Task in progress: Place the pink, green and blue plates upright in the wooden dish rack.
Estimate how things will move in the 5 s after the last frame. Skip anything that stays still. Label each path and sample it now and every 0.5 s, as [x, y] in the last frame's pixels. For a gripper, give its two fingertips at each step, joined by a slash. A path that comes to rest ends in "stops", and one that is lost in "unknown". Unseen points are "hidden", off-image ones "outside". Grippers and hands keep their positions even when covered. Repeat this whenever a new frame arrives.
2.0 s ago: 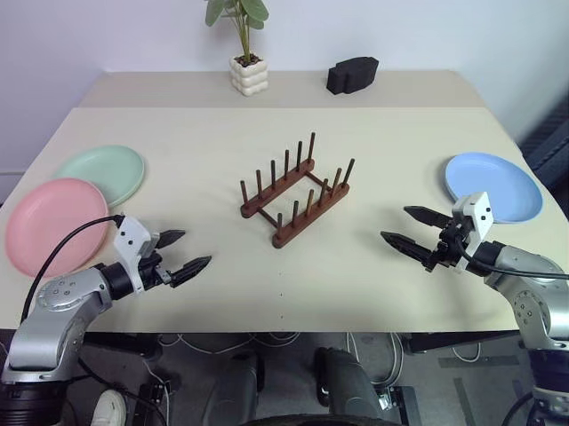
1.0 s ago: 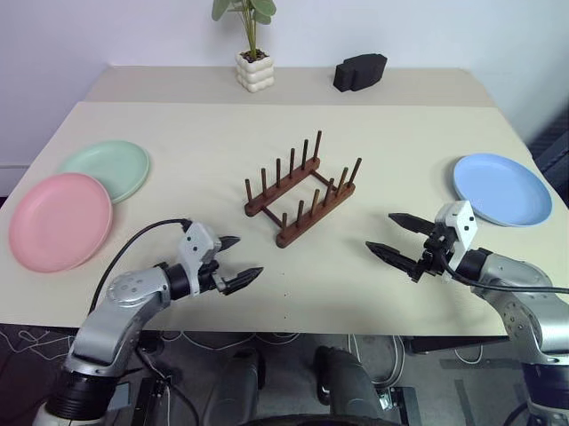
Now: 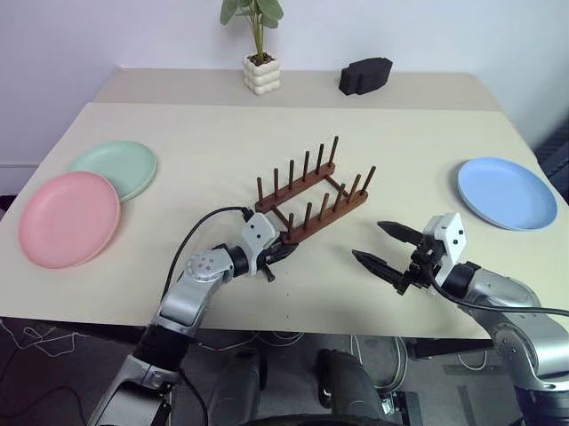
wooden dish rack: [313, 193] [329, 203] [335, 212] [334, 211] [333, 209] [332, 208] [330, 203] stops
left gripper: [290, 234]/[299, 245] [289, 234]/[297, 248] [289, 233]/[294, 255] [288, 233]/[292, 259] [290, 238]/[293, 255] [292, 243]/[294, 250] [283, 240]/[286, 245] [264, 240]/[269, 248] [96, 188]/[135, 190] [14, 222]/[36, 211] [29, 250]/[41, 238]
right gripper: [377, 223]/[351, 250] [386, 246]/[361, 274] [386, 247]/[360, 275] [383, 244]/[361, 269] [379, 243]/[365, 259] [374, 243]/[369, 249] [371, 241]/[369, 244] [373, 244]/[371, 248] [341, 247]/[340, 251] [330, 248]/[328, 252] [329, 251]/[327, 254]

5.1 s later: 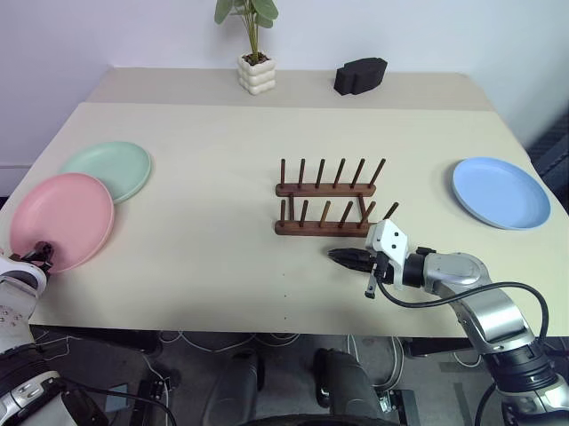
pink plate: [64, 222] [87, 180] [116, 128] [225, 88] [276, 93] [281, 85] [329, 51] [384, 68] [386, 127] [390, 140] [387, 160]
left gripper: [36, 255]/[46, 243] [44, 202]/[50, 199] [58, 137]/[63, 137] [162, 78]/[167, 78] [217, 73]/[222, 74] [196, 64]/[209, 60] [142, 49]/[187, 36] [221, 140]/[254, 167] [269, 194]/[288, 236] [279, 203]/[298, 245] [282, 206]/[302, 249]
right gripper: [329, 251]/[327, 255] [324, 234]/[323, 247] [319, 212]/[317, 238] [291, 143]/[280, 197] [274, 143]/[274, 178] [277, 152]/[280, 158] [316, 115]/[314, 122] [383, 104]/[372, 109] [397, 142]/[392, 144] [406, 142]/[400, 142] [421, 138]/[411, 137]

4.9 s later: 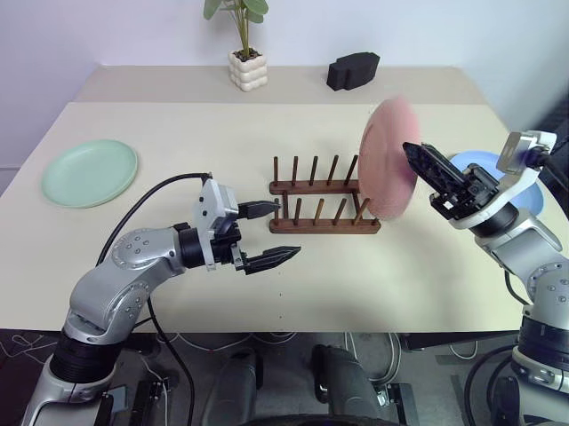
pink plate: [388, 158] [385, 170] [385, 170] [385, 170] [385, 170] [385, 170] [389, 172] stops
green plate: [92, 172] [92, 172] [92, 172] [90, 172] [103, 161] [189, 102] [281, 99] [264, 92] [280, 91] [279, 91] [285, 46]
left gripper: [282, 206]/[301, 248] [284, 207]/[304, 249] [98, 151]/[129, 144] [50, 186]/[66, 176] [83, 183]/[89, 179] [131, 95]/[137, 95] [225, 75]/[230, 75] [206, 73]/[212, 73] [215, 67]/[224, 68] [197, 59]/[223, 57] [86, 28]/[141, 14]
right gripper: [413, 144]/[403, 144] [456, 113]/[442, 112] [392, 110]/[363, 150] [309, 145]/[291, 200] [286, 158]/[273, 214] [287, 151]/[272, 204] [282, 125]/[269, 177] [275, 133]/[266, 181] [277, 143]/[275, 175] [276, 155]/[279, 165] [275, 110]/[272, 117]

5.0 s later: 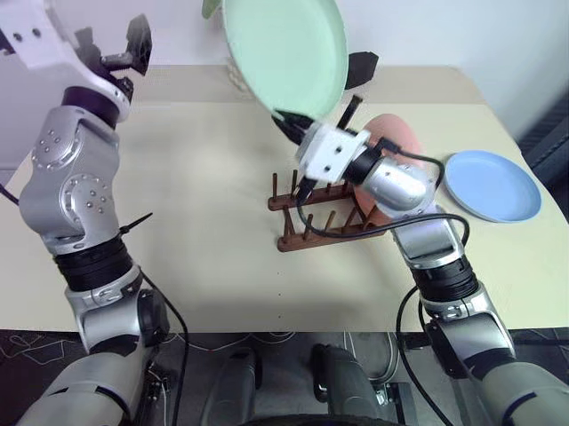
green plate: [285, 46] [340, 75] [344, 113] [349, 138] [352, 142] [353, 141] [354, 142] [351, 150] [348, 158] [345, 176] [345, 178]
left gripper: [86, 28]/[141, 14] [216, 162]/[247, 192] [233, 200]/[257, 234] [245, 221]/[266, 256] [245, 221]/[265, 256] [241, 223]/[261, 258] [235, 225]/[253, 259] [234, 225]/[253, 260] [233, 225]/[253, 260] [234, 225]/[253, 260] [238, 225]/[258, 259]
right gripper: [275, 110]/[272, 117] [351, 114]/[341, 118] [361, 134]/[353, 136] [365, 146]/[359, 147] [367, 148]/[361, 148] [368, 146]/[363, 147] [371, 147]/[365, 148] [371, 151]/[362, 152] [371, 155]/[359, 156] [372, 154]/[358, 158] [375, 140]/[359, 154]

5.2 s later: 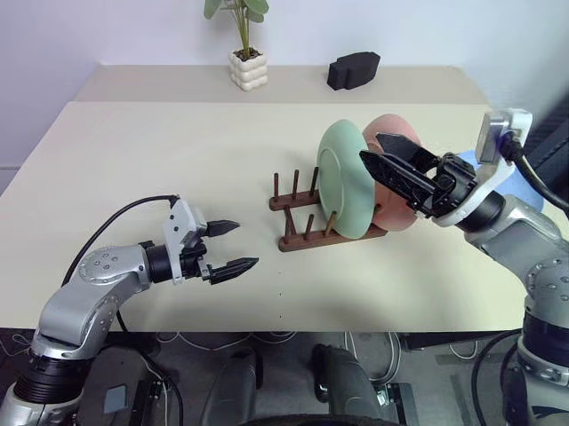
blue plate: [497, 188] [497, 188] [497, 188] [499, 186] [538, 129] [422, 36] [313, 95] [297, 131] [302, 152] [299, 170] [293, 185]
left gripper: [240, 225]/[260, 259] [251, 229]/[269, 265] [259, 230]/[275, 266] [259, 232]/[276, 269] [259, 231]/[275, 267] [243, 204]/[263, 239] [227, 204]/[251, 235] stops
right gripper: [376, 135]/[359, 153] [473, 120]/[437, 147] [491, 185]/[456, 206] [488, 198]/[472, 209] [510, 152]/[503, 159] [415, 59]/[404, 64] [327, 100]/[319, 102] [313, 125]/[307, 125] [314, 136]/[309, 137] [315, 141]/[304, 141] [317, 132]/[297, 139]

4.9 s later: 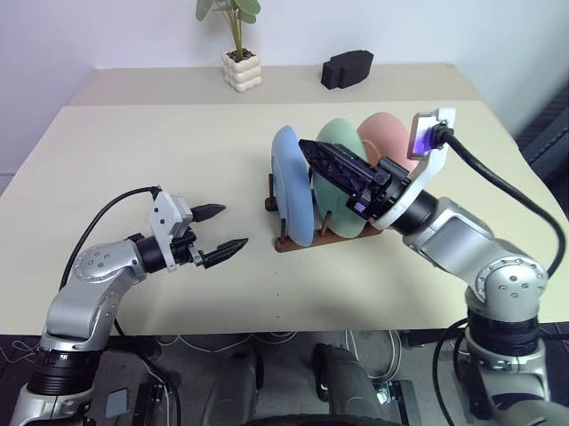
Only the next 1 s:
left gripper: [227, 207]/[249, 239] [218, 202]/[242, 230] [205, 197]/[233, 218]
right gripper: [316, 141]/[299, 140] [402, 152]/[387, 157] [509, 177]/[500, 179]

